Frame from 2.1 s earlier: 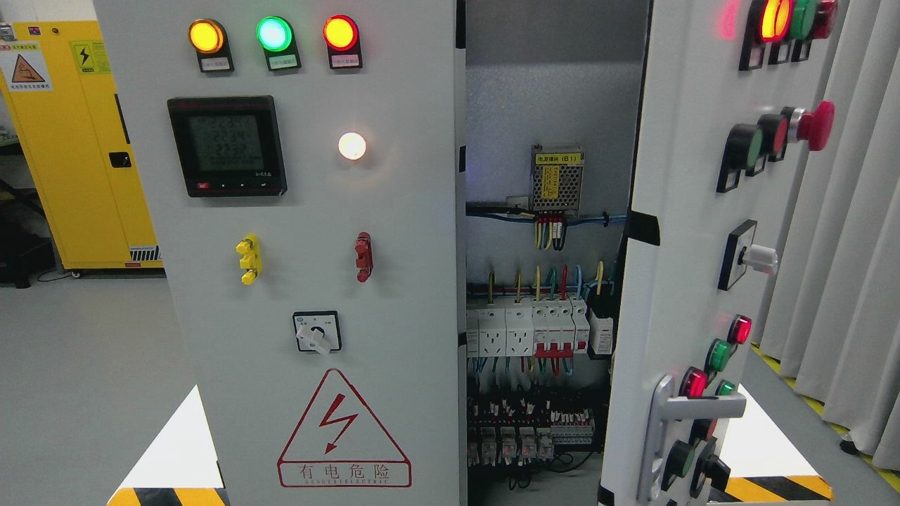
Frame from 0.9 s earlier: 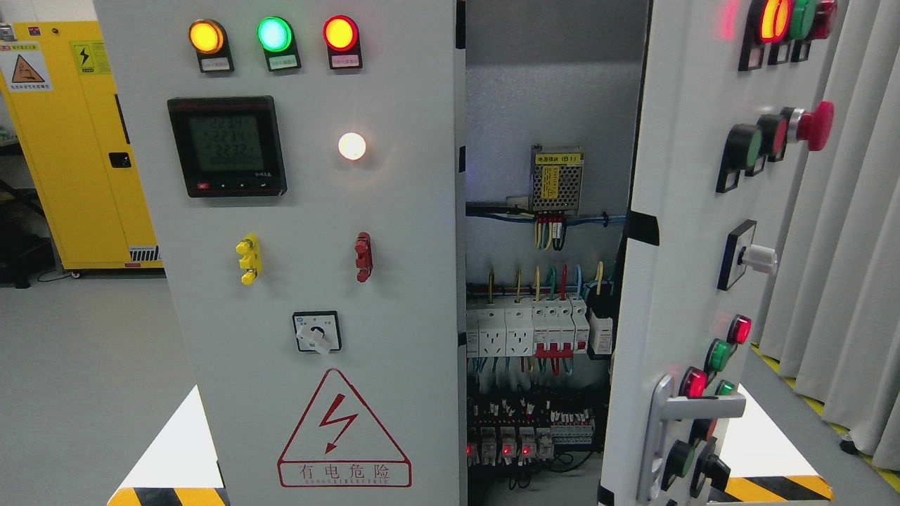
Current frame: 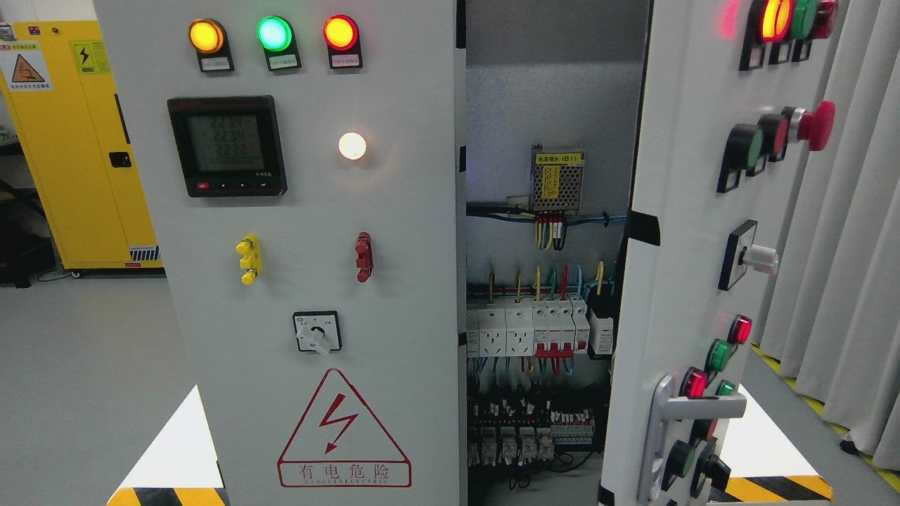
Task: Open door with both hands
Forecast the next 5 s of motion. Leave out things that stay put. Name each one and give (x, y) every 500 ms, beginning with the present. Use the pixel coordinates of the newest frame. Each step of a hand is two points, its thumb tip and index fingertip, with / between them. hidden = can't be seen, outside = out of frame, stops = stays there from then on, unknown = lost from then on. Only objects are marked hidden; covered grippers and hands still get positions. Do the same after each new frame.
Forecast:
grey cabinet door with buttons and handle: (706, 242) (706, 242) (706, 242) (706, 242) (706, 242) (706, 242) (706, 242) (717, 243) (752, 249) (795, 257) (817, 265)
left robot hand: outside outside outside (245, 347)/(415, 385) (347, 304)/(494, 346) (451, 260)/(574, 307) (546, 218)/(644, 268) (593, 193)/(681, 242) (638, 181)/(733, 232) (684, 173)/(789, 231) (736, 178)/(841, 239)

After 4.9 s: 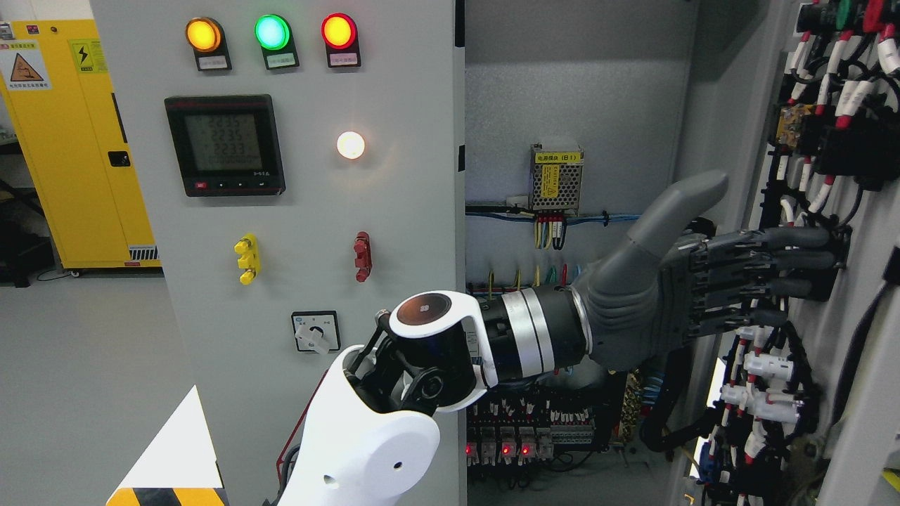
grey cabinet door with buttons and handle: (816, 264) (825, 270) (831, 274) stops
left robot hand: (724, 179)/(830, 238) (796, 177)/(898, 249) (876, 174)/(899, 249) (889, 196)/(899, 274) (885, 214)/(899, 294) (804, 216)/(896, 288) (640, 303)/(748, 343) outside outside outside outside

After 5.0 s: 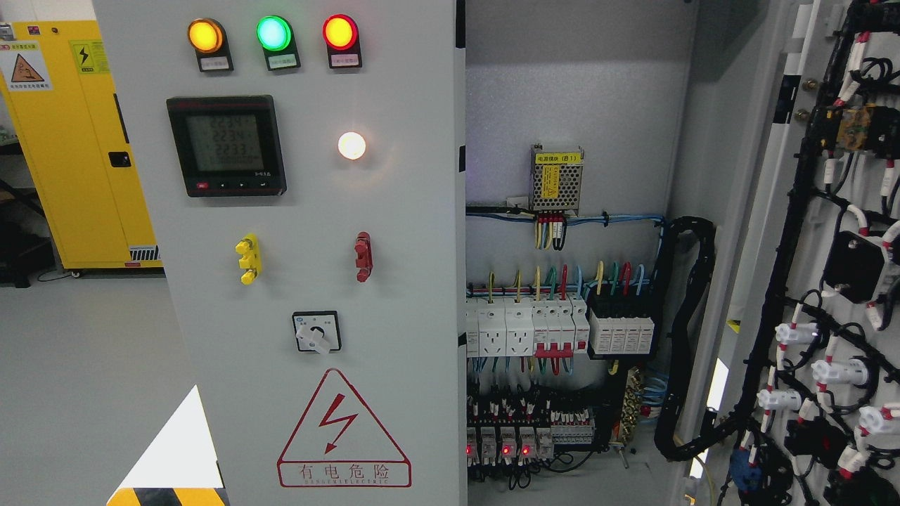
right robot hand: outside outside outside outside outside (631, 491)/(574, 427) (602, 418)/(552, 366) (568, 332)/(528, 294) (549, 277)/(515, 250) (532, 257)/(498, 239) (527, 245)/(489, 233)

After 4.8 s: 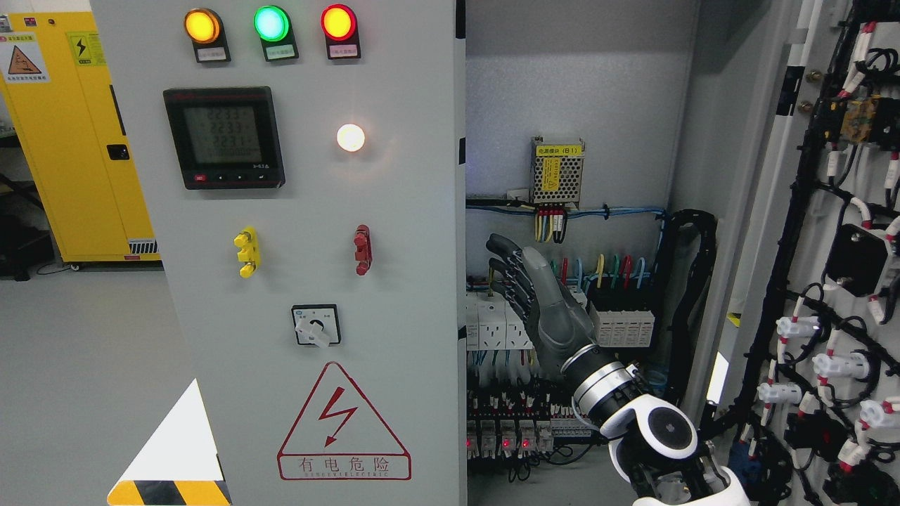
grey cabinet door with meter and warning sign: (307, 242) (307, 242) (307, 242) (307, 242) (307, 242) (307, 242) (307, 242) (301, 243) (201, 255) (98, 267) (75, 277)
right robot hand: (527, 250)/(492, 236) (527, 236)/(484, 228) (518, 226)/(464, 219) (520, 217)/(459, 212) (515, 216)/(450, 214) (512, 214)/(443, 215) (508, 216)/(436, 218) (504, 215)/(429, 221) (495, 247)/(416, 251) (485, 279)/(403, 282) (431, 358)/(343, 363)

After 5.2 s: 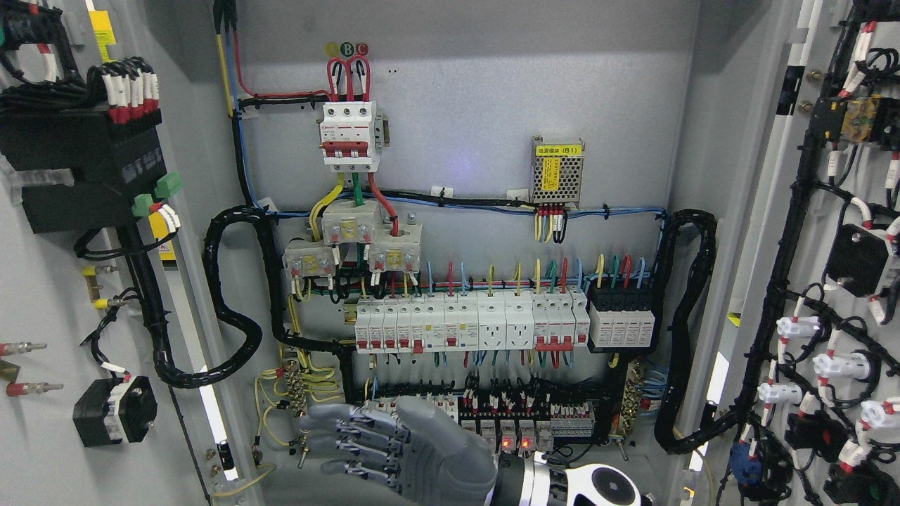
right robot hand: (399, 403)/(309, 410) (314, 479)/(214, 490) outside outside outside (288, 505)/(193, 496) (403, 486)/(320, 467) outside outside outside (788, 505)/(747, 476)

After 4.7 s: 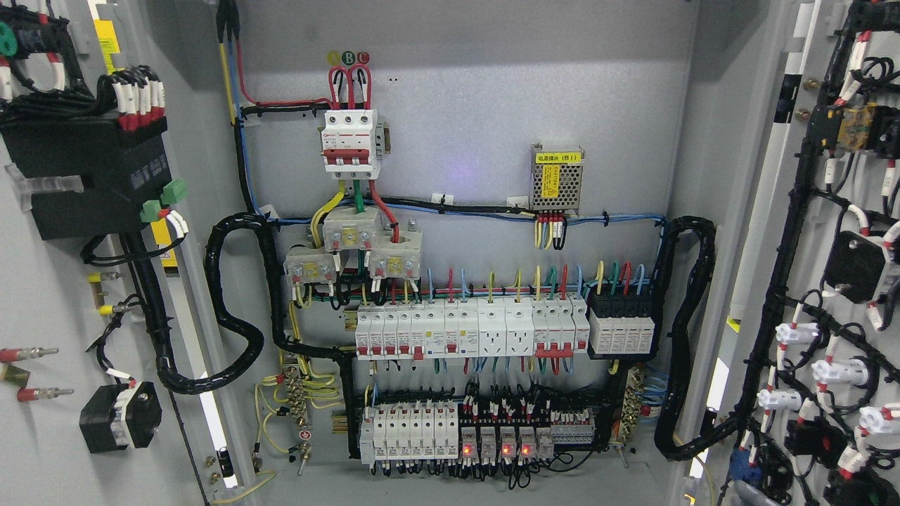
grey cabinet door with meter and warning sign: (73, 278) (73, 278) (73, 278) (73, 278) (68, 285) (63, 289) (59, 291) (55, 294) (52, 296) stops
grey cabinet door with buttons and handle: (837, 278) (838, 281) (840, 284) (841, 285) (842, 286) (845, 289) stops
right robot hand: (773, 505)/(734, 484) (799, 505)/(756, 471) (818, 505)/(778, 485) outside (863, 505)/(824, 478) outside outside outside outside outside outside

